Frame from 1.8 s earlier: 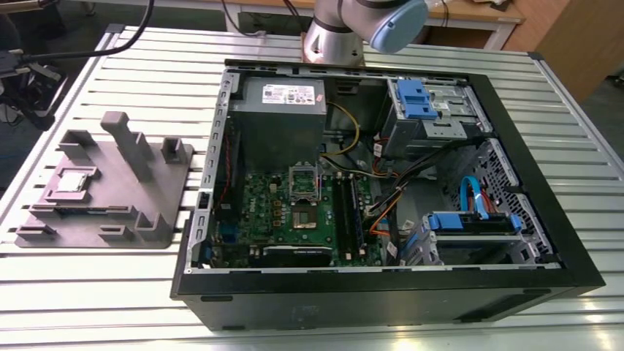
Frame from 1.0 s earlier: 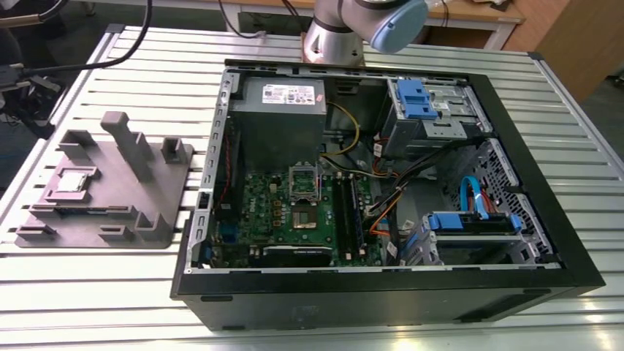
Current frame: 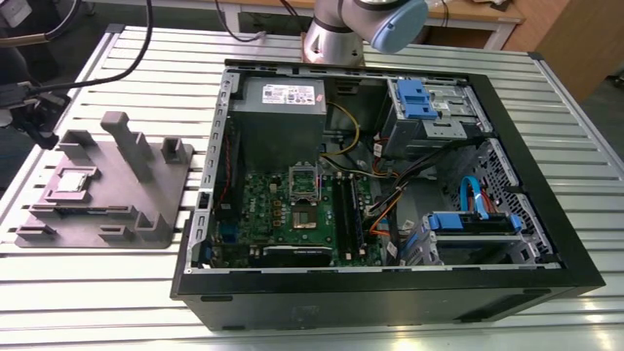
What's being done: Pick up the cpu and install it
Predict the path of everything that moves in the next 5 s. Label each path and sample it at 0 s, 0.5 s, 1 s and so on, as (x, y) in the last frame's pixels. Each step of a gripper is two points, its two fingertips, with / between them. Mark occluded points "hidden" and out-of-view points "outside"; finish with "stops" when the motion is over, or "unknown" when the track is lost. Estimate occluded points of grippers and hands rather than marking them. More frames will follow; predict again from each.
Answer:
gripper: (54, 159)/(54, 159) (56, 163)/(56, 163) (58, 166)/(57, 166) (59, 169)/(58, 169) (59, 172)/(59, 172) (61, 176)/(61, 176) (63, 178)/(63, 178) stops

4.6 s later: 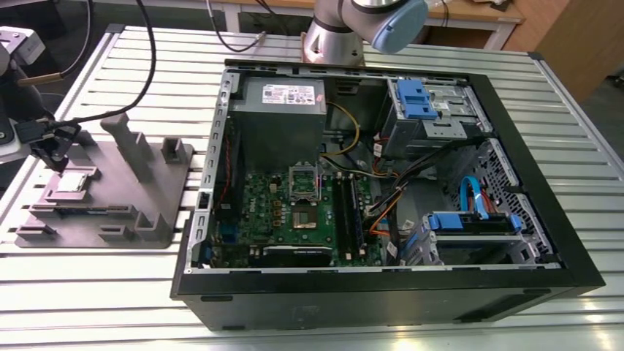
gripper: (65, 181)/(65, 181) (65, 181)/(65, 181) (65, 181)/(65, 181) (70, 182)/(60, 181) (77, 182)/(52, 180) (79, 182)/(50, 180) (82, 185)/(53, 183) (85, 188)/(56, 187) (88, 191)/(59, 190) stops

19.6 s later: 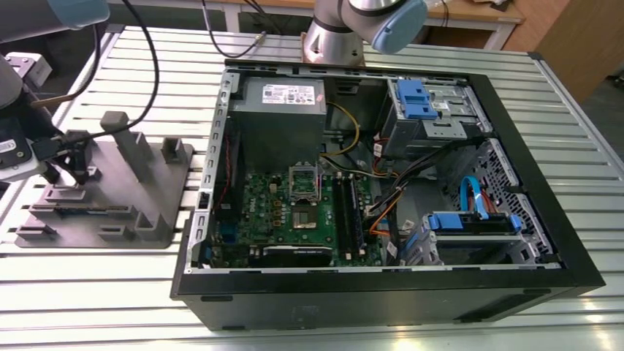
silver square CPU chip: (67, 177) (67, 177) (66, 176) (65, 175) (64, 175) (64, 174) (63, 173) (62, 173) (60, 171) (57, 168) (55, 165)
gripper: (87, 194)/(62, 194) (85, 192)/(60, 192) (84, 191)/(59, 191) (83, 190)/(58, 190) (83, 190)/(58, 190) (82, 189)/(57, 189) (81, 188)/(56, 188) (81, 188)/(56, 188) (81, 188)/(56, 188) (80, 187)/(54, 186) (76, 183)/(50, 183)

